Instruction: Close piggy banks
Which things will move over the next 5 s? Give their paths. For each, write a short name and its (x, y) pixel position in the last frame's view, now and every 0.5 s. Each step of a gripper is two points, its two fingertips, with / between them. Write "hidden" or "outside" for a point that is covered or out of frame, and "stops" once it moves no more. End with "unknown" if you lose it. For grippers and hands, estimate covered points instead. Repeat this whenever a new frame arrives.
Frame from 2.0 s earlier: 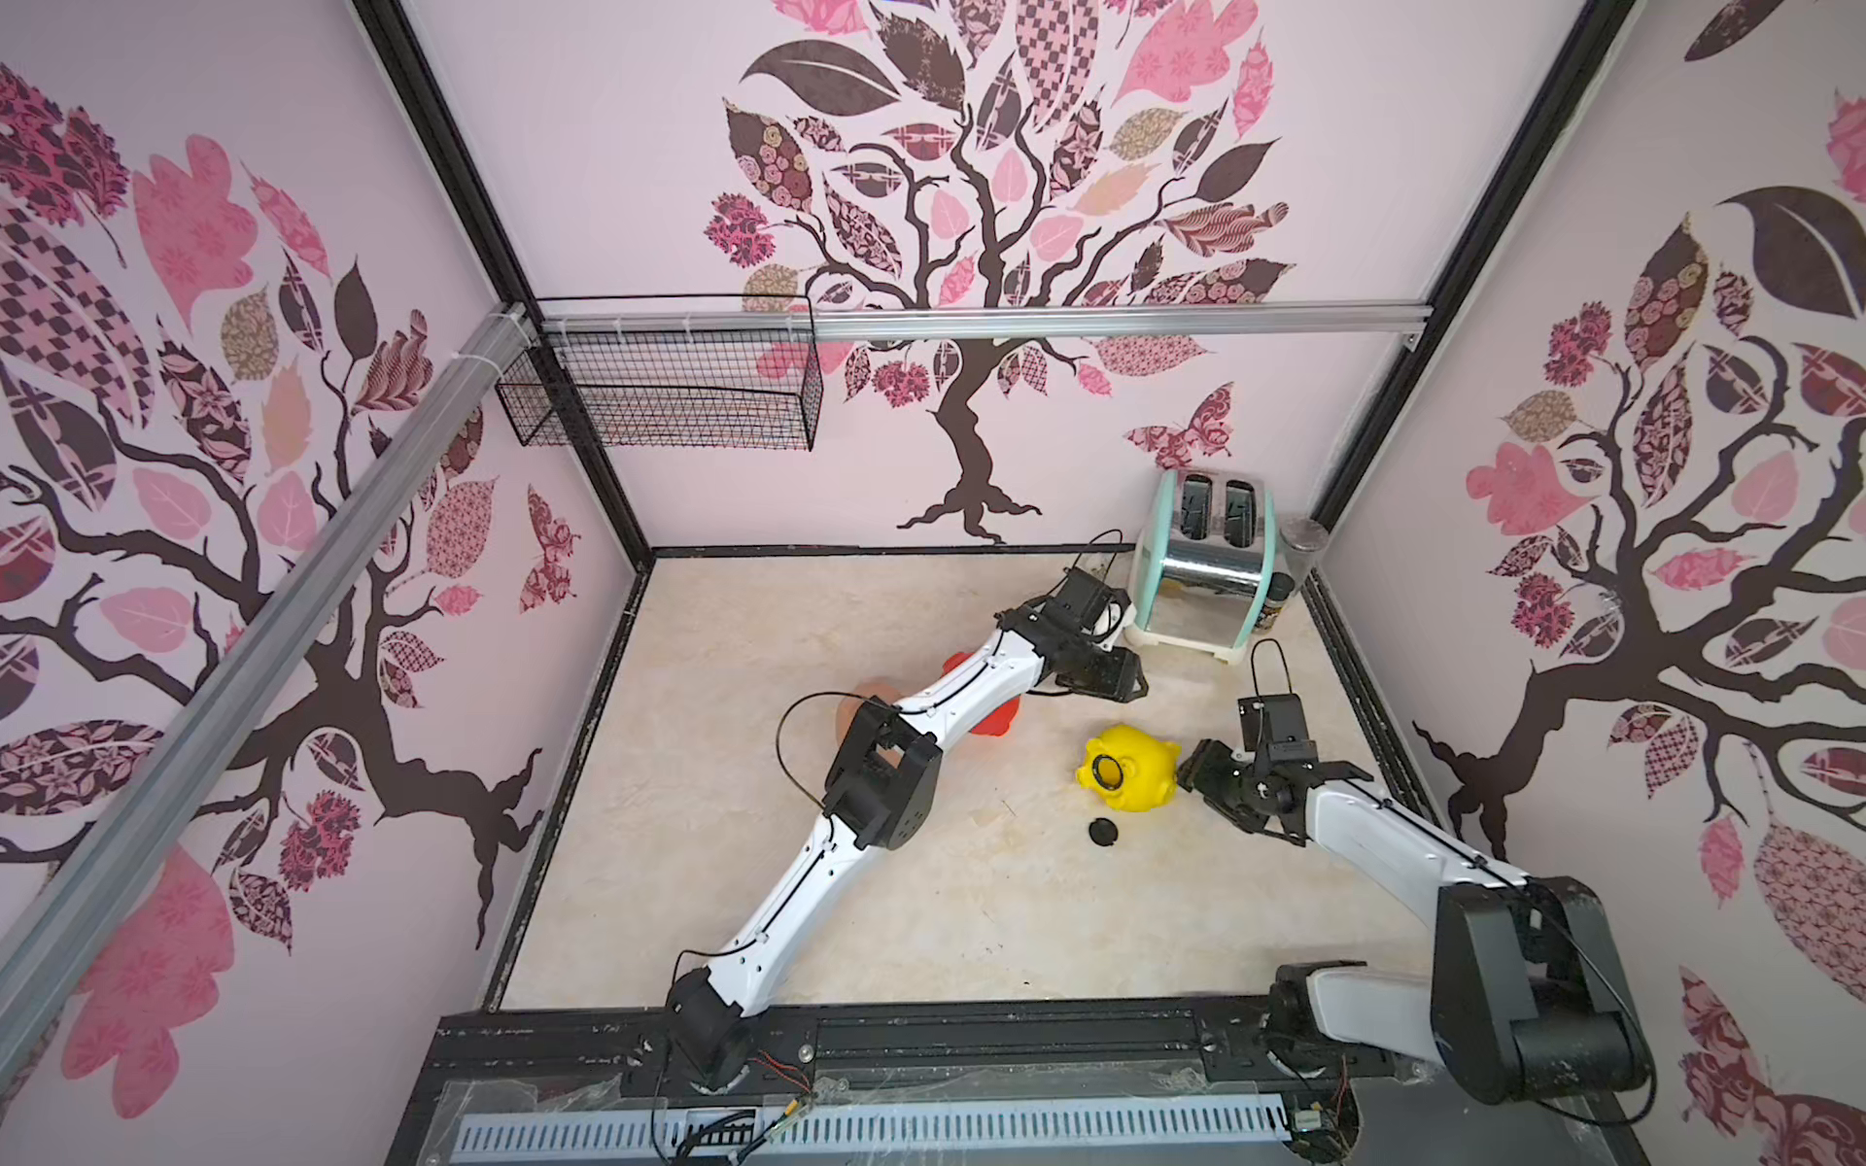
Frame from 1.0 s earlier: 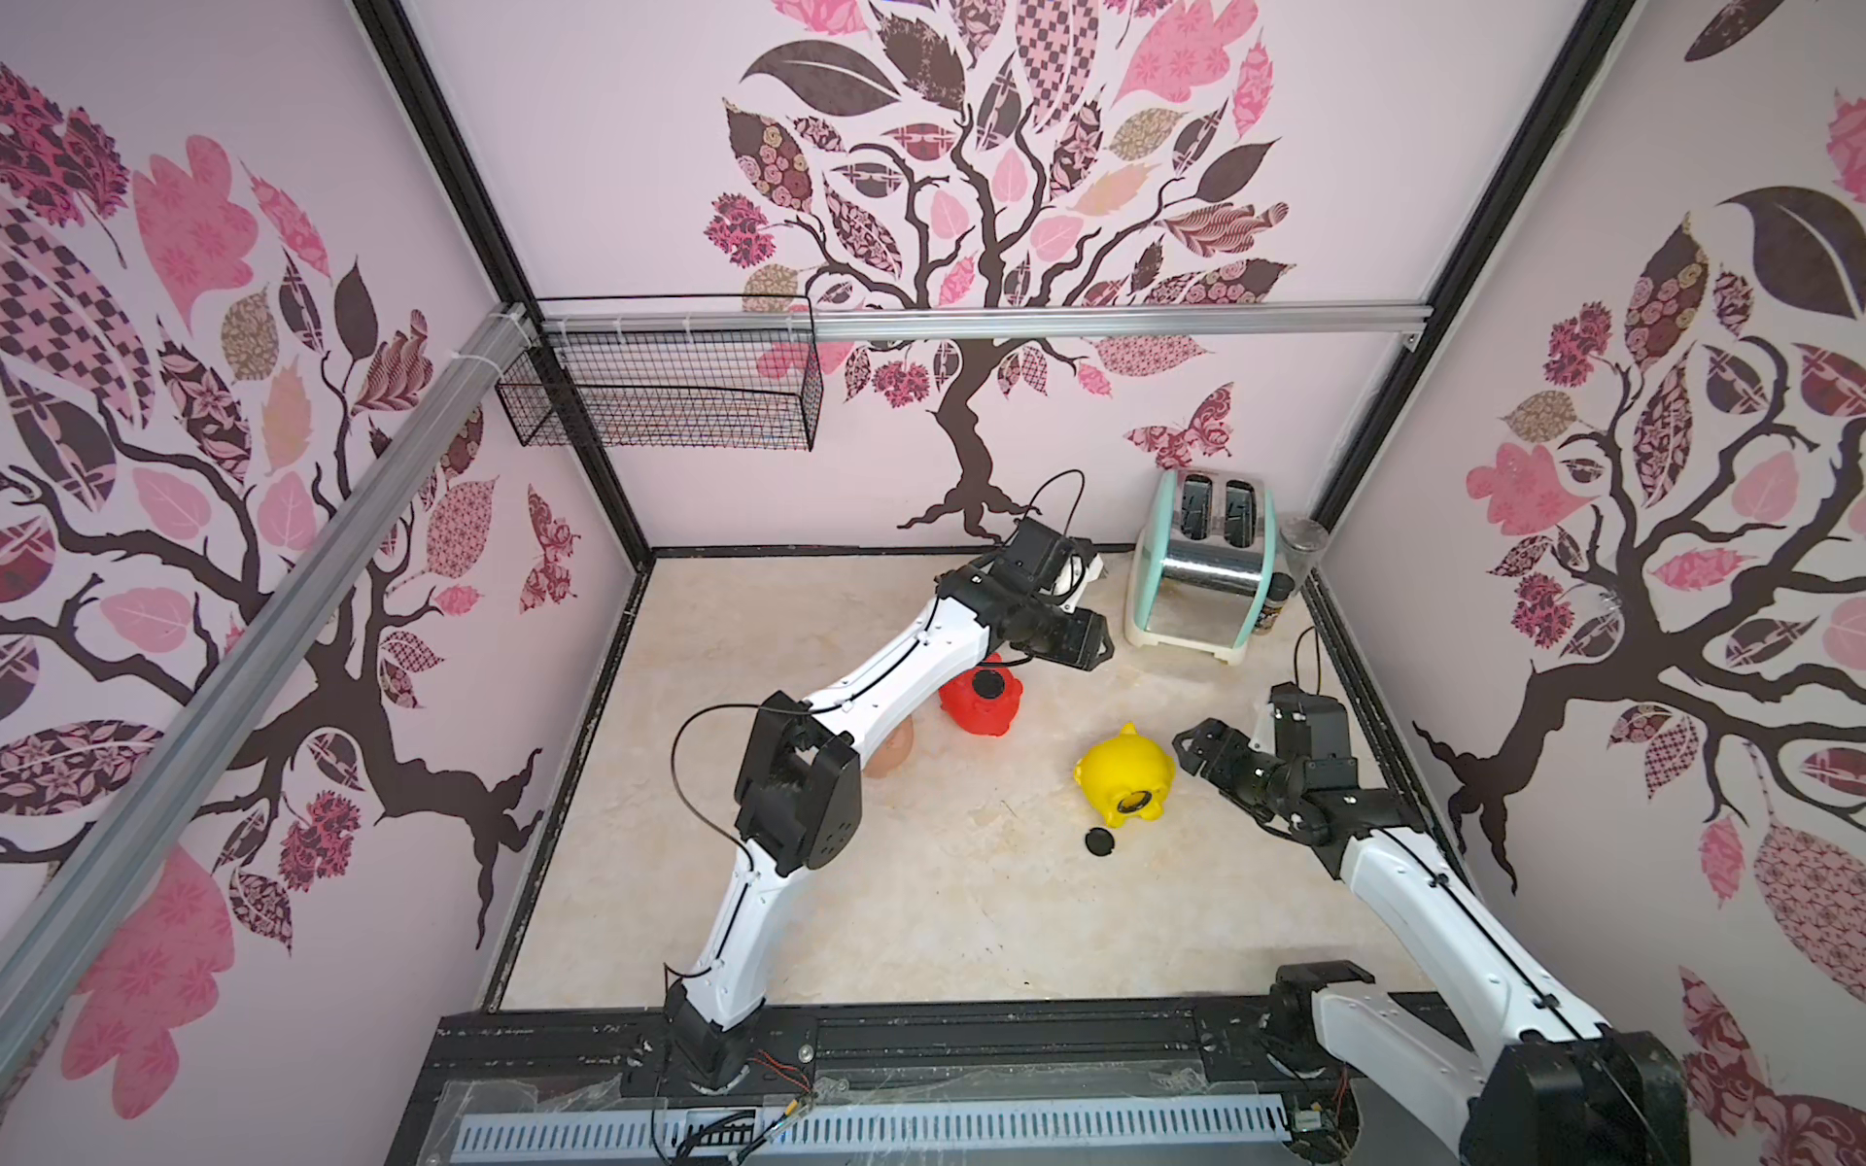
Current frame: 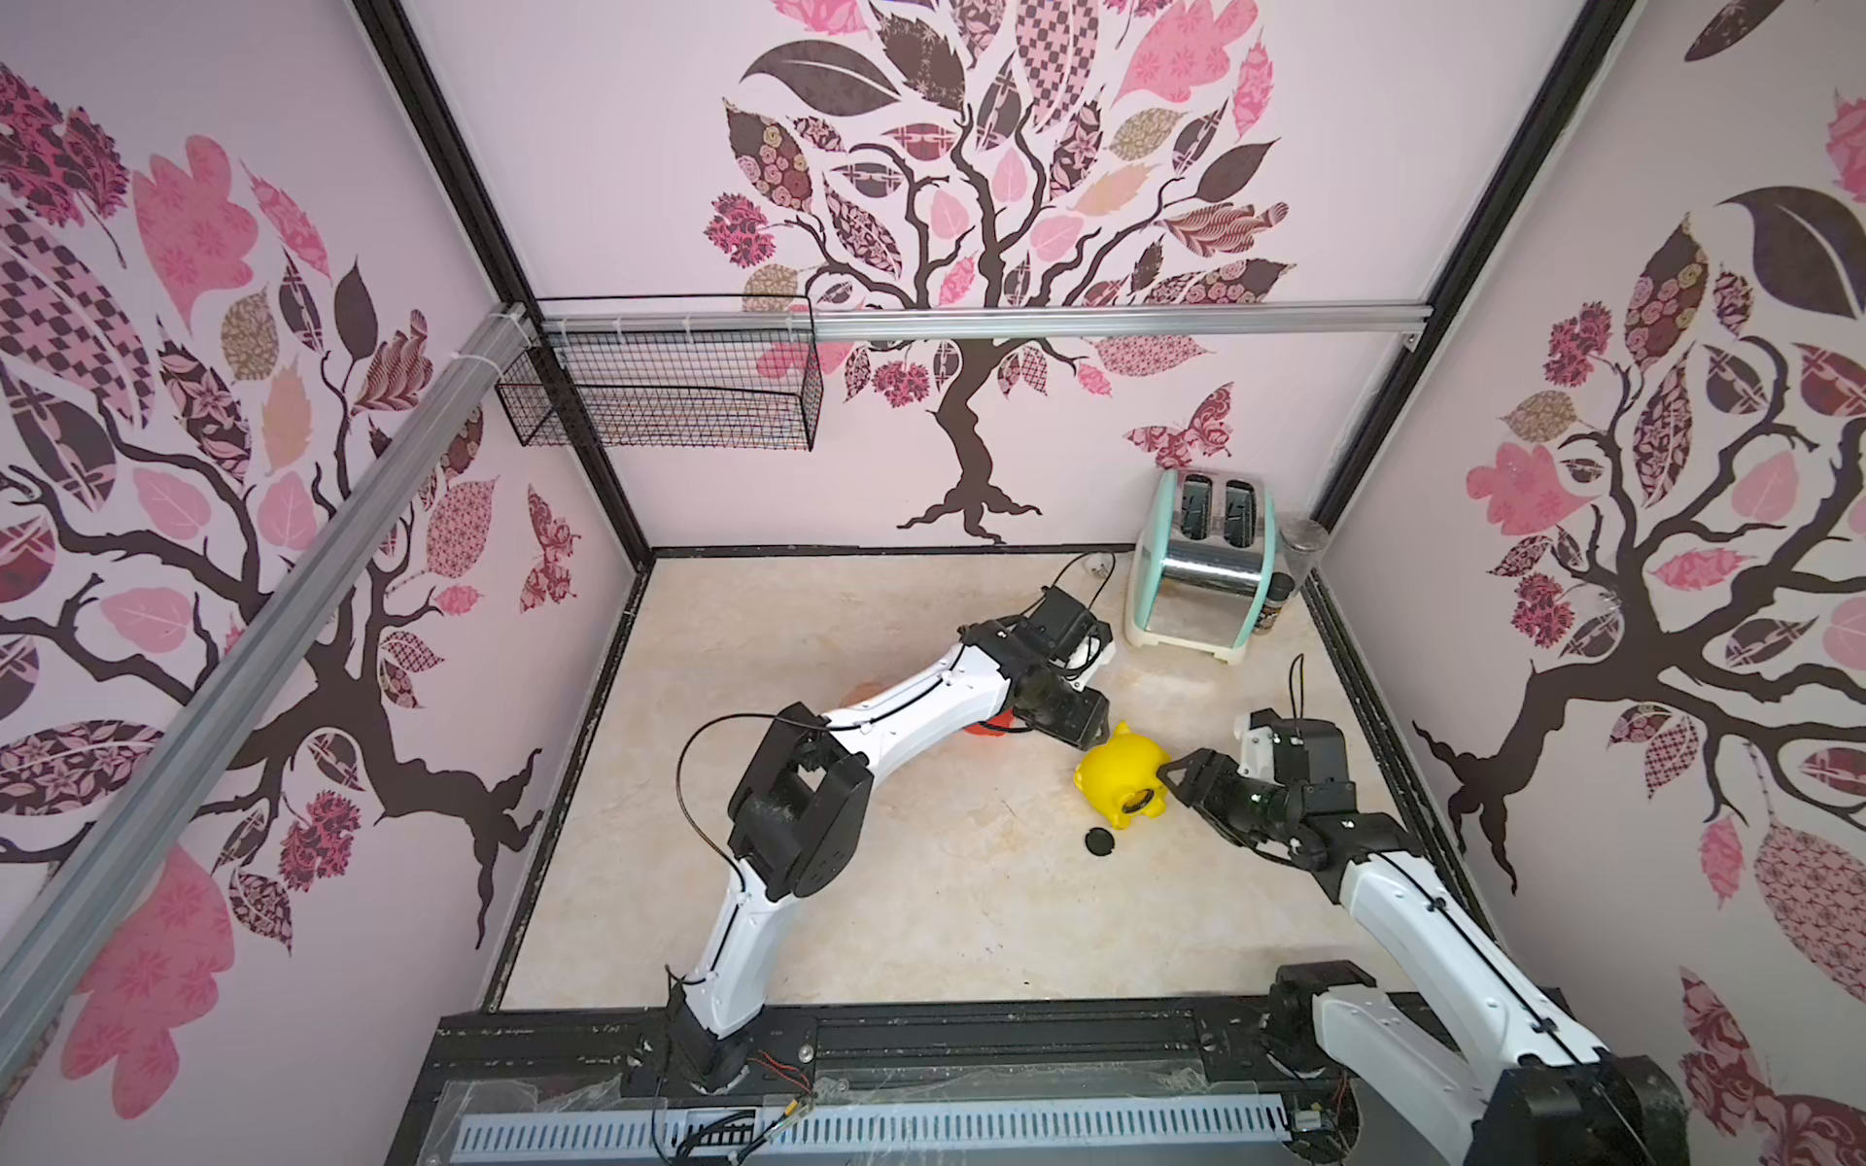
robot's right gripper: (1160, 770)/(1189, 792) (1151, 770)/(1174, 790) (1145, 772)/(1165, 792) (1142, 767)/(1159, 785) (1140, 763)/(1156, 781) (1162, 748)/(1198, 773) (1168, 730)/(1210, 757) (1158, 721)/(1194, 747) (1146, 725)/(1181, 750) (1140, 724)/(1176, 747) (1133, 709)/(1167, 730)

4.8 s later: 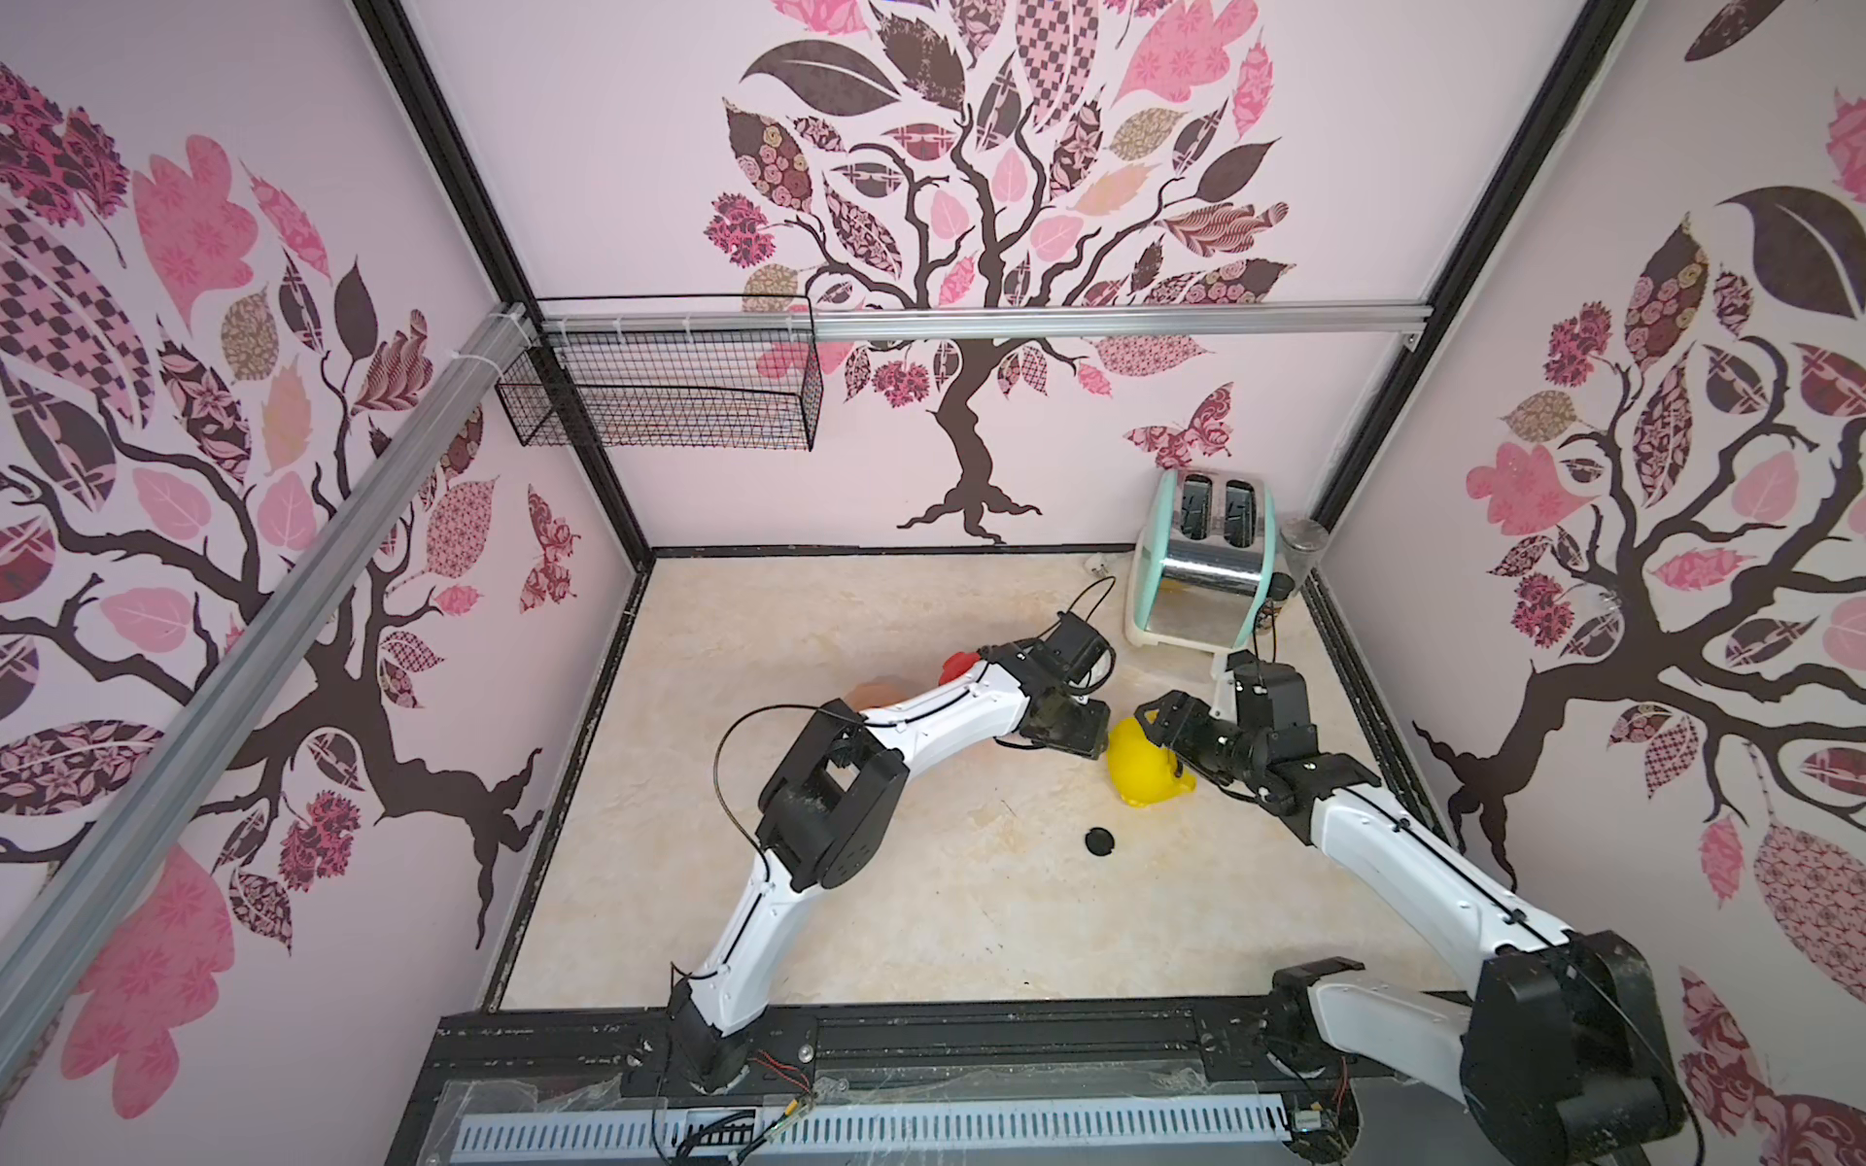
robot's left gripper: (1072, 737)/(1103, 744) (1072, 739)/(1103, 746) (1064, 740)/(1095, 747) (1057, 736)/(1088, 744) (1037, 725)/(1069, 732) (998, 695)/(1035, 704) (852, 766)/(894, 782) (800, 798)/(844, 814) stops
robot's right gripper: (1138, 710)/(1172, 732) (1128, 711)/(1161, 732) (1120, 715)/(1152, 735) (1111, 719)/(1141, 740) (1129, 697)/(1163, 715) (1153, 738)/(1190, 750) (1155, 802)/(1187, 811) (1131, 821)/(1157, 829) (1103, 832)/(1127, 834) (1091, 842)/(1111, 840) (1090, 835)/(1105, 833)

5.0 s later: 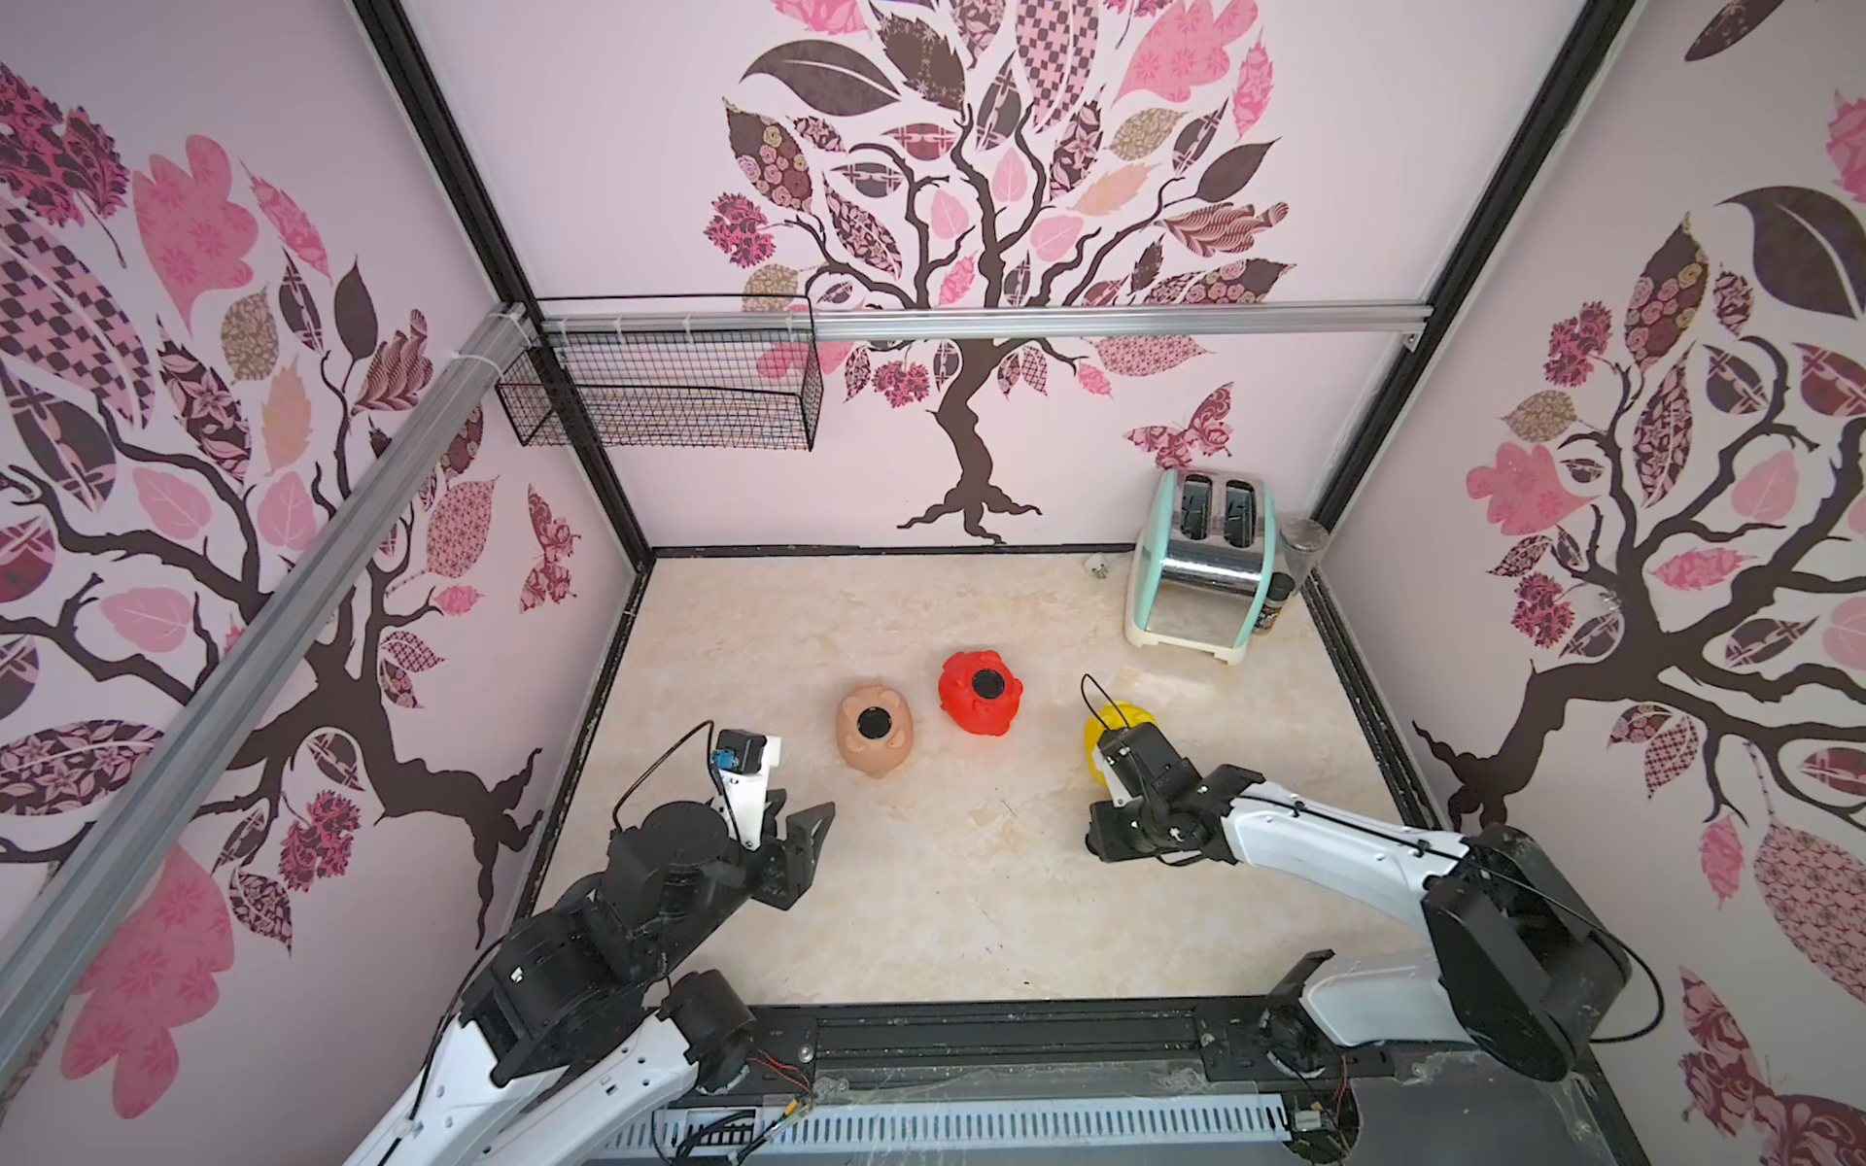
black round plug: (1099, 842) (1099, 842) (1101, 842) (1107, 845) (1108, 845) (1108, 845) (1108, 845) (1108, 836) (1102, 790) (1134, 723) (1160, 699)
robot's left gripper: (790, 795)/(836, 809) (789, 795)/(836, 809) (789, 795)/(836, 810) (789, 795)/(836, 810) (789, 795)/(836, 810) (789, 795)/(836, 810) (789, 795)/(837, 810) (789, 795)/(837, 810) (789, 795)/(837, 810) (790, 795)/(838, 810) (855, 784)/(899, 798)
robot's right gripper: (1090, 835)/(1105, 833) (1089, 832)/(1103, 829) (1089, 838)/(1107, 835) (1097, 847)/(1114, 845) (1101, 847)/(1111, 846) (1107, 850)/(1115, 849) (1106, 845)/(1112, 844) (1112, 840)/(1112, 840) (1099, 784)/(1099, 784) (1143, 716)/(1143, 716) (1173, 675)/(1173, 675)

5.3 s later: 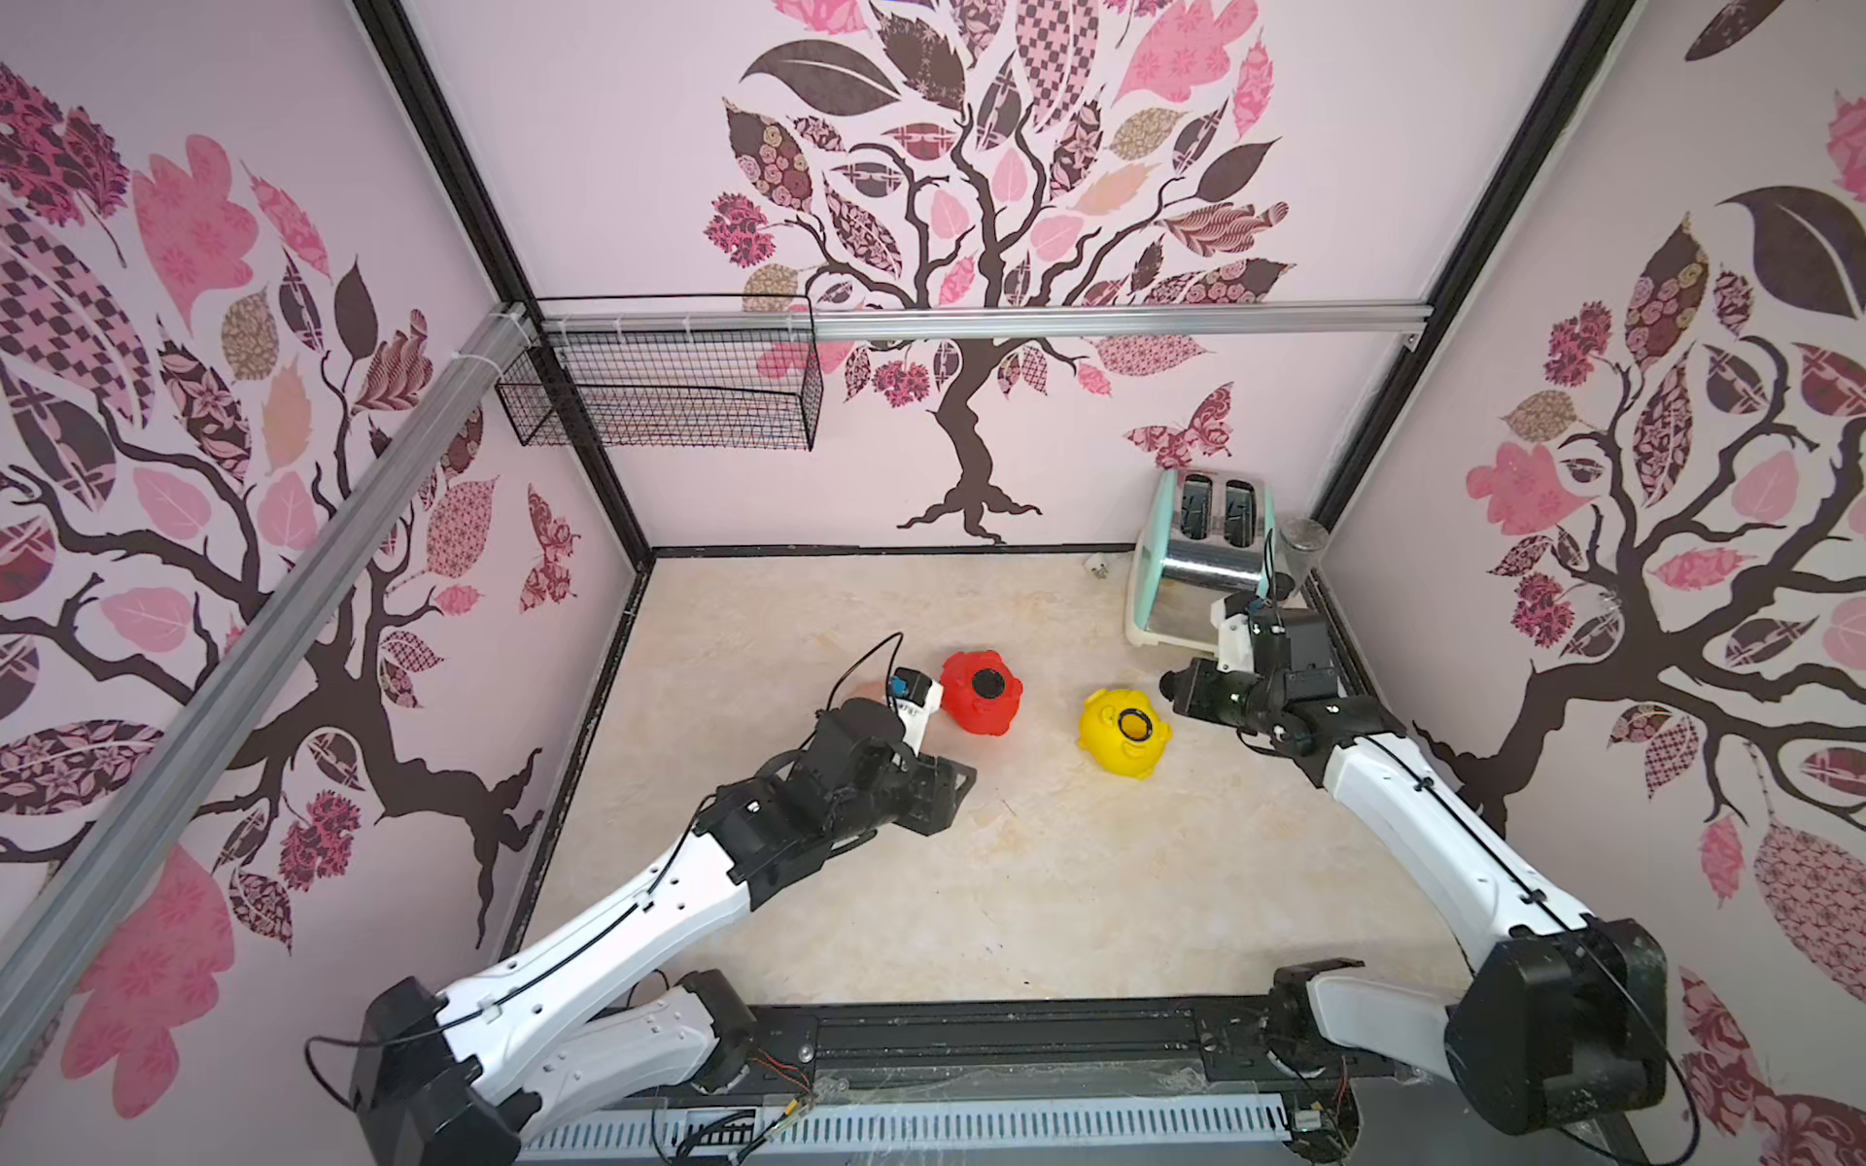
black round plug: (1175, 685) (1163, 679) (1157, 676) (1160, 685) (1145, 703) (1134, 720) stops
robot's left gripper: (936, 766)/(974, 778) (1001, 760)/(1034, 771) (1020, 762)/(1052, 772) (1041, 763)/(1071, 769) (1046, 763)/(1075, 768) (1046, 773)/(1074, 775) (1059, 760)/(1087, 762) (1067, 738)/(1095, 739) (1082, 714)/(1110, 715) (1090, 701)/(1117, 701) (1102, 691)/(1127, 690)
robot's right gripper: (1174, 677)/(1174, 677) (1160, 670)/(1160, 670) (1153, 670)/(1153, 670) (1157, 678)/(1157, 678) (1141, 700)/(1141, 700) (1138, 717)/(1138, 717) (1133, 726)/(1133, 726) (1127, 731)/(1127, 731) (1123, 732)/(1123, 732) (1125, 724)/(1125, 724) (1130, 716)/(1130, 716)

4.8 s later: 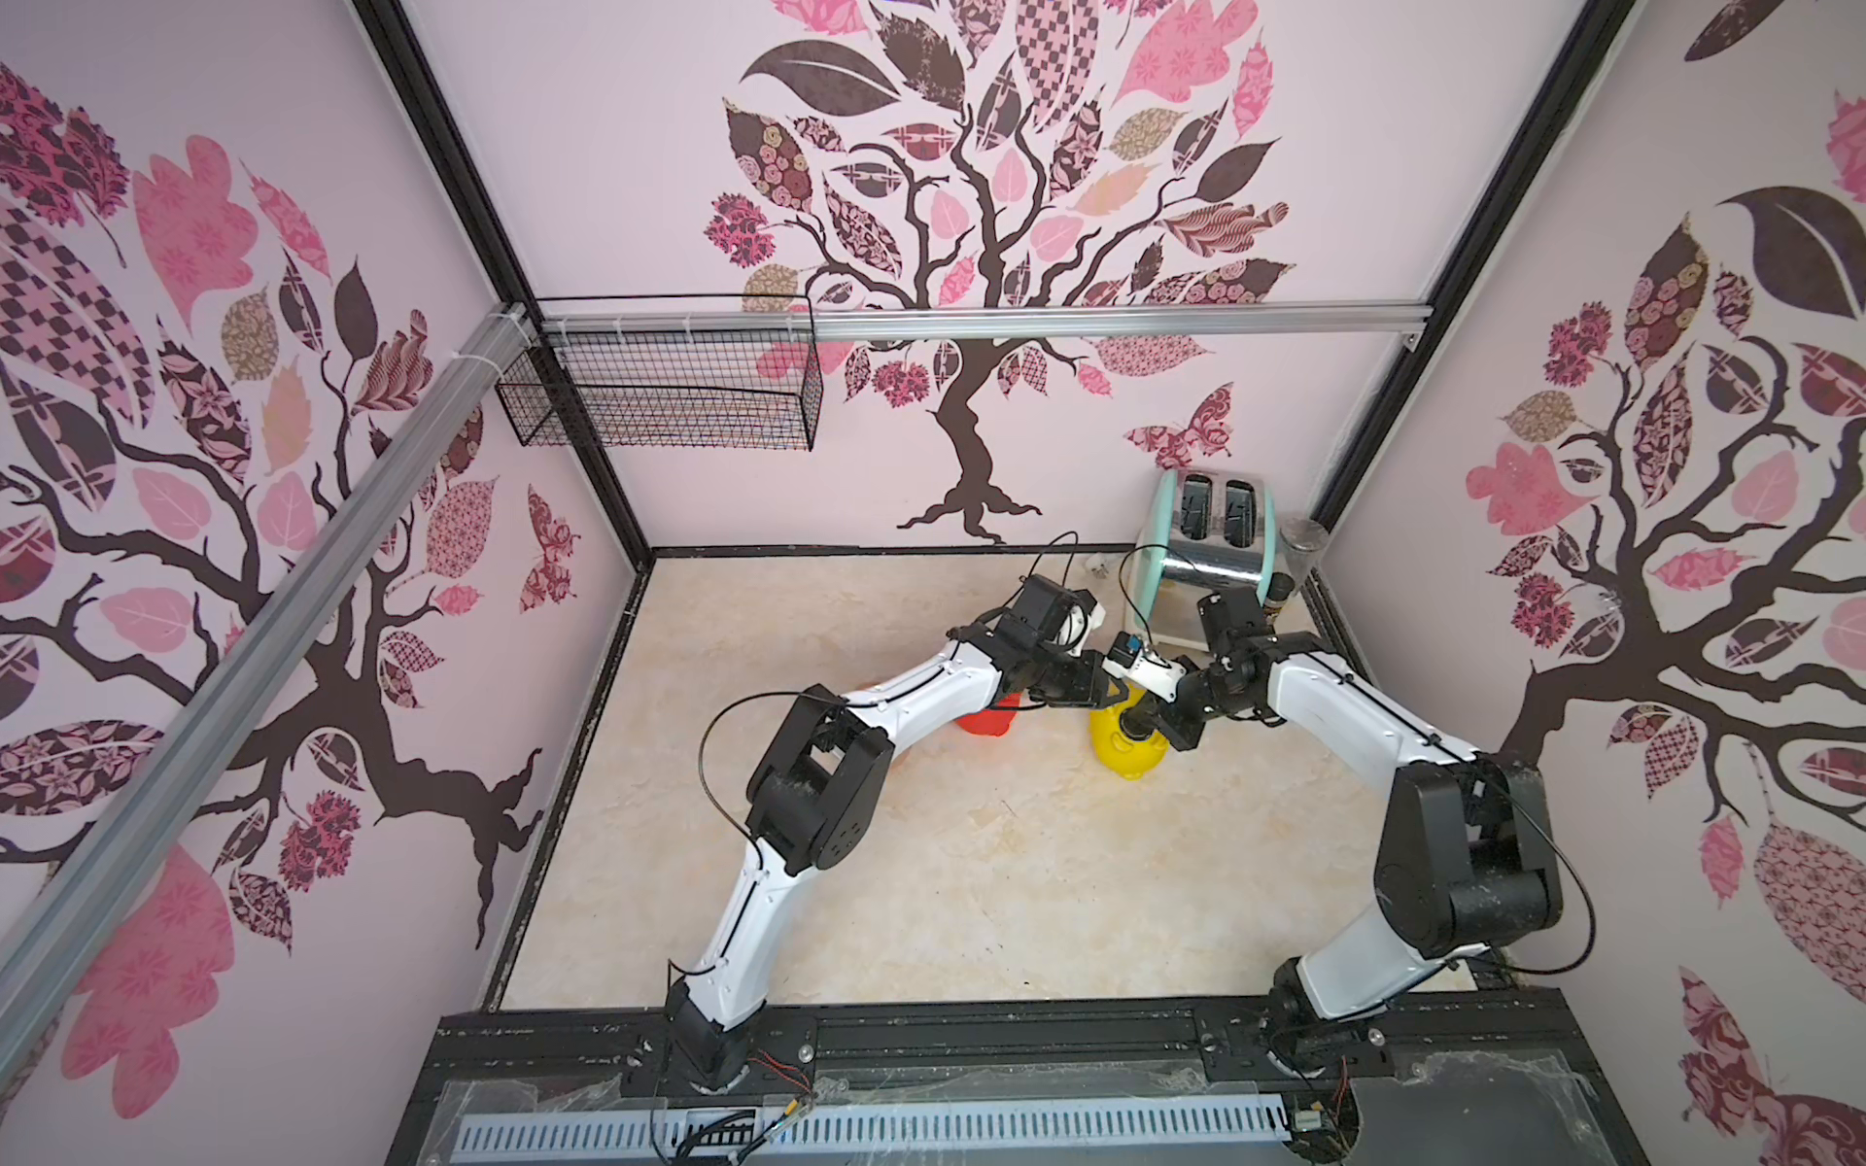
robot's left gripper: (1100, 693)/(1125, 693) (1100, 693)/(1126, 693) (1083, 692)/(1112, 691) (1075, 695)/(1104, 695) (1061, 723)/(1090, 722) (1064, 723)/(1092, 721) (1066, 717)/(1095, 715) stops

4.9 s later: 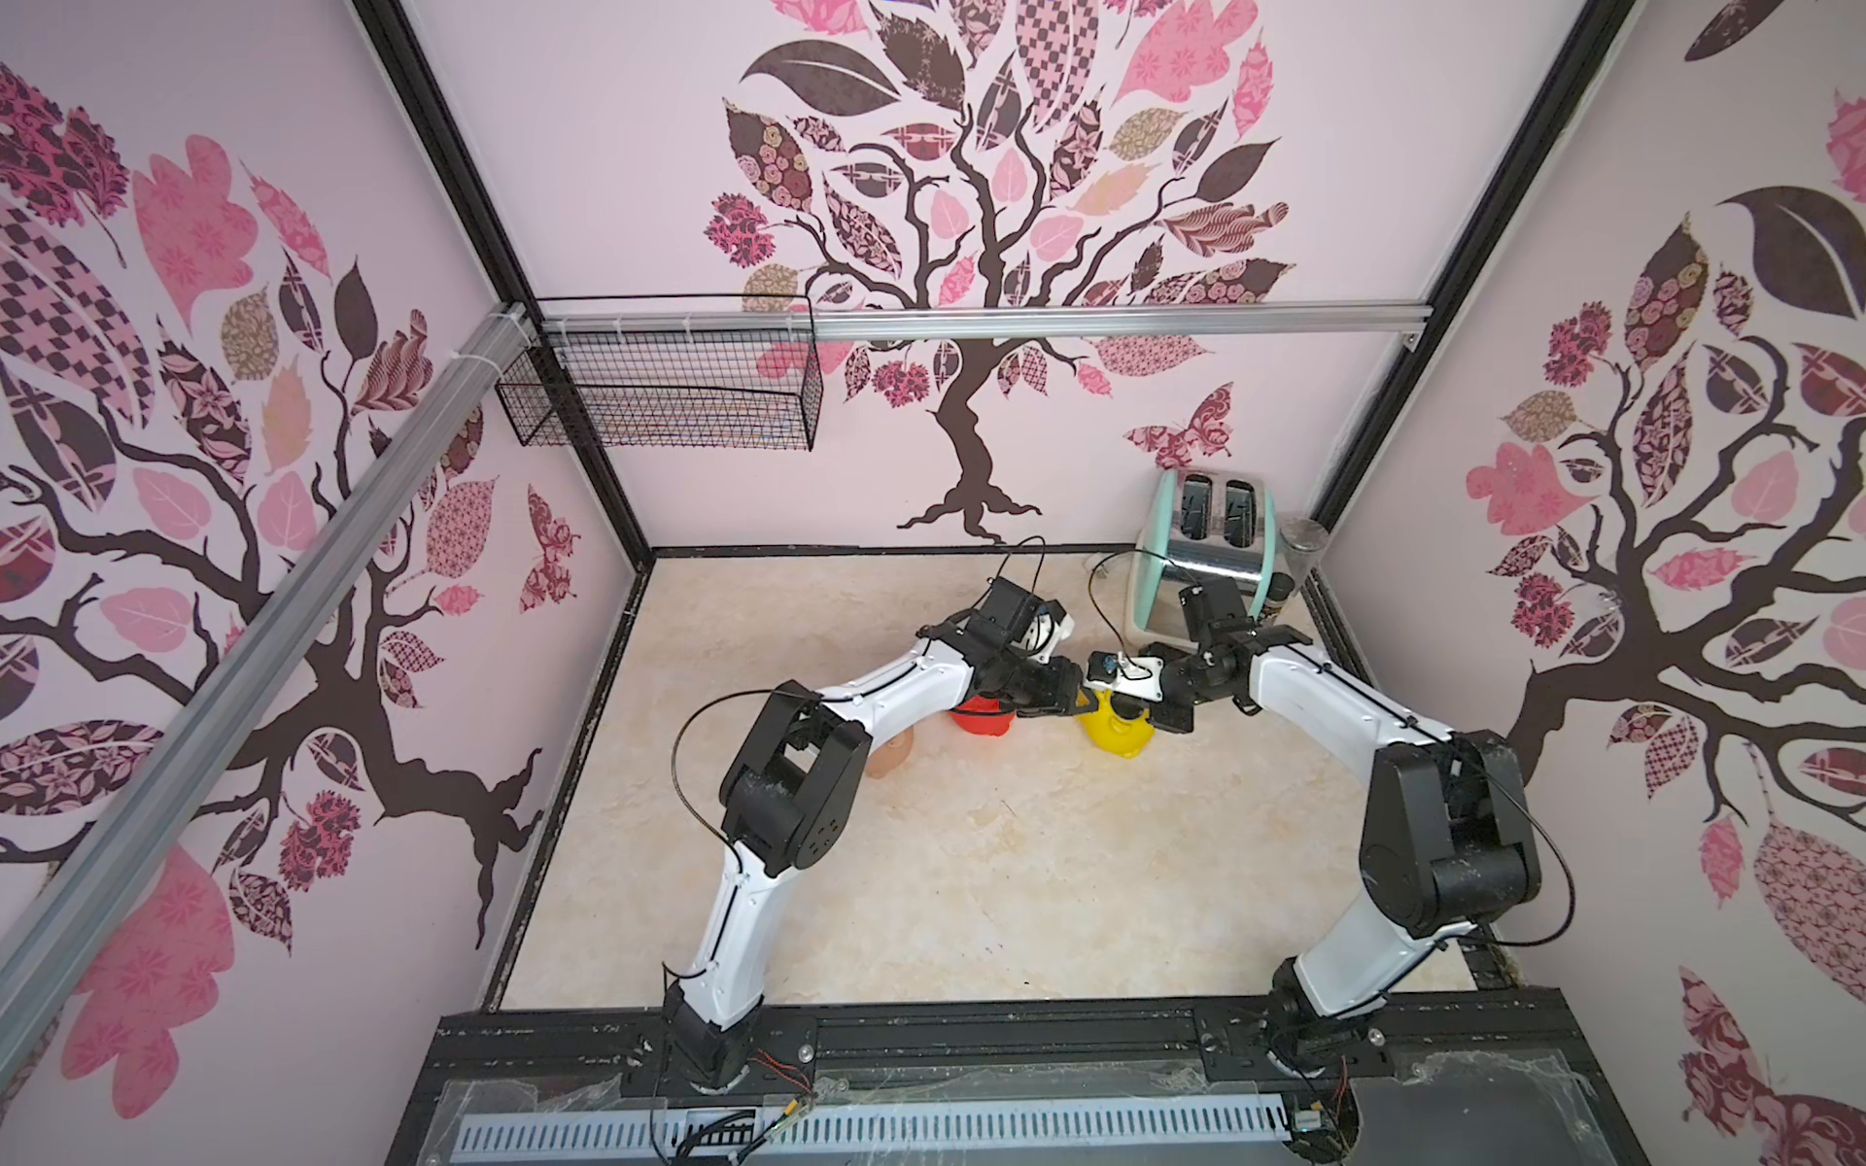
robot's left gripper: (1067, 706)/(1094, 704) (1070, 702)/(1097, 699) (1077, 689)/(1104, 687) (1062, 698)/(1090, 696) (1038, 706)/(1067, 704) (1007, 737)/(1037, 737) stops

